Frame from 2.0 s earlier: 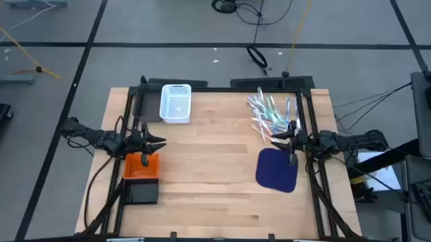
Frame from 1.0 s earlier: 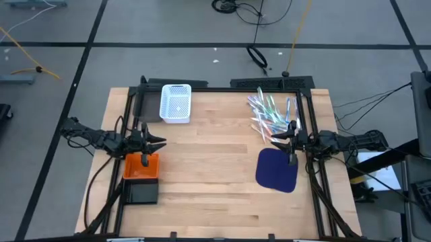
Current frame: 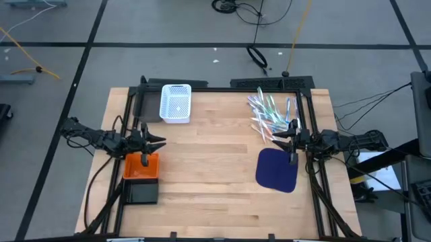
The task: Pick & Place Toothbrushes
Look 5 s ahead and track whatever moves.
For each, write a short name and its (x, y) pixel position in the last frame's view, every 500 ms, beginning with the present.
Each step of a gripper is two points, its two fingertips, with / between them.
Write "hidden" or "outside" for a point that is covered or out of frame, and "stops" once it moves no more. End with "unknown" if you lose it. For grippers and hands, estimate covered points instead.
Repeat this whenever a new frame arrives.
green wrapped toothbrush: (270, 110) (270, 110) (270, 110) (270, 110) (270, 110) (270, 110) (270, 110) (266, 107) (262, 105) (258, 106) (251, 107)
green wrapped toothbrush: (267, 112) (267, 112) (267, 112) (267, 112) (267, 112) (267, 112) (267, 112) (264, 109) (260, 108) (256, 110) (249, 122)
robot's left gripper: (166, 139)/(166, 143) (164, 133)/(164, 136) (159, 124)/(161, 127) (159, 123)/(161, 127) (159, 123)/(160, 127) (159, 123)/(161, 127) (160, 124)/(161, 127) (159, 123)/(161, 127) (158, 123)/(159, 126) (164, 126)/(165, 130) (167, 127)/(168, 130)
robot's right gripper: (272, 141)/(273, 135) (272, 137)/(272, 132) (267, 124)/(270, 120) (269, 123)/(273, 120) (272, 121)/(276, 118) (271, 120)/(277, 115) (270, 120)/(274, 117) (272, 116)/(272, 116) (269, 113)/(270, 113) (265, 116)/(266, 115) (263, 116)/(264, 116)

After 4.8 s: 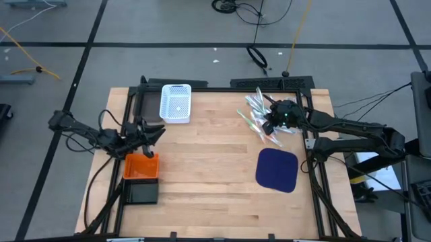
green wrapped toothbrush: (255, 107) (246, 106) (230, 120) (228, 125) (225, 131) (225, 135) (225, 136) (212, 129) (183, 114) (168, 103) (173, 103)
robot's left gripper: (165, 127)/(166, 130) (172, 127)/(173, 131) (184, 126)/(185, 130) (209, 130)/(209, 134) (224, 134)/(224, 139) (226, 133)/(227, 137) (227, 136)/(227, 136) (215, 129)/(215, 129) (177, 105)/(177, 105) (170, 96)/(170, 96) (173, 94)/(173, 94)
robot's right gripper: (265, 116)/(265, 116) (253, 117)/(253, 117) (239, 130)/(239, 129) (233, 137)/(233, 136) (234, 142)/(234, 141) (234, 142)/(234, 141) (234, 144)/(234, 141) (235, 145)/(237, 138) stops

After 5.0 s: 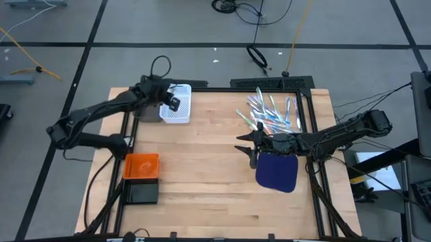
robot's left gripper: (173, 94)/(173, 94) (171, 96)/(171, 96) (169, 95)/(172, 97) (176, 93)/(181, 96) (194, 110)/(197, 115) (201, 125)/(203, 131) (205, 132)/(206, 139) stops
robot's right gripper: (235, 146)/(237, 138) (235, 146)/(237, 138) (235, 146)/(237, 138) (237, 147)/(239, 139) (238, 138)/(240, 132) (245, 128)/(249, 122) (268, 130)/(273, 126) (276, 139)/(281, 135) (278, 144)/(283, 141) (278, 144)/(280, 142) (278, 145)/(279, 144)

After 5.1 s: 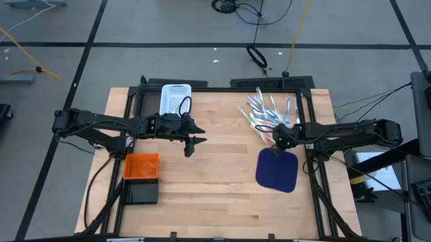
orange wrapped toothbrush: (267, 133) (261, 134) (249, 131) (238, 127) (228, 124) (229, 123) (230, 123) (213, 128) (197, 133) (181, 138) (161, 148)
robot's left gripper: (206, 132)/(207, 139) (205, 131)/(207, 138) (208, 129)/(210, 136) (214, 122)/(215, 130) (225, 125)/(225, 134) (232, 125)/(232, 133) (237, 126)/(237, 130) (238, 130)/(238, 131) (221, 133)/(221, 134) (184, 138)/(184, 139) (164, 147)/(164, 148)
robot's right gripper: (278, 144)/(280, 143) (272, 137)/(273, 136) (253, 135)/(254, 134) (242, 137)/(242, 135) (236, 139)/(237, 137) (235, 138)/(236, 136) (236, 138)/(236, 136) (236, 139)/(237, 136) stops

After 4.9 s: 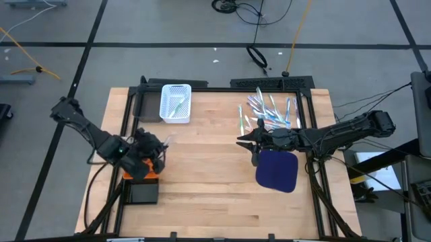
orange wrapped toothbrush: (163, 146) (152, 156) (147, 159) (146, 159) (146, 160) stops
robot's left gripper: (167, 146)/(168, 147) (154, 155)/(154, 155) (147, 154)/(147, 154) (147, 154)/(147, 155) (146, 154)/(147, 155) (146, 153)/(148, 156) (147, 150)/(151, 155) (163, 144)/(166, 150) (178, 146)/(181, 153) (188, 143)/(190, 149) (192, 144)/(194, 150)
robot's right gripper: (237, 142)/(238, 139) (237, 142)/(238, 139) (237, 142)/(238, 139) (238, 143)/(238, 140) (238, 143)/(238, 140) (238, 143)/(239, 140) (239, 143)/(240, 140) (244, 135)/(245, 132) (264, 124)/(266, 122) (281, 127)/(284, 125) (280, 130)/(283, 126)

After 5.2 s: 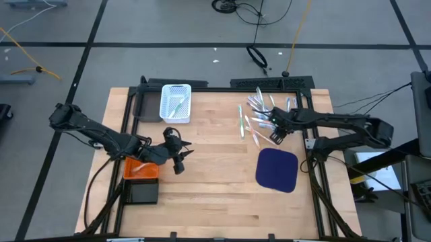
blue wrapped toothbrush: (275, 125) (275, 125) (274, 123) (263, 116) (243, 121) (234, 138) (229, 142) (228, 143) (223, 139) (212, 129) (202, 120)
robot's left gripper: (192, 144)/(194, 150) (192, 144)/(194, 150) (192, 144)/(194, 150) (194, 143)/(196, 150) (199, 141)/(201, 148) (210, 141)/(211, 149) (219, 141)/(221, 148) (224, 141)/(225, 148) (234, 145)/(235, 149) (234, 147)/(234, 148) (214, 128)/(214, 128)
robot's right gripper: (280, 131)/(284, 127) (280, 133)/(283, 129) (280, 128)/(280, 128) (269, 124)/(269, 124) (245, 128)/(245, 128) (234, 143)/(234, 142) (230, 147)/(230, 147) (229, 148)/(229, 147) (230, 148)/(230, 148) (230, 151)/(230, 147) (230, 153)/(230, 146)

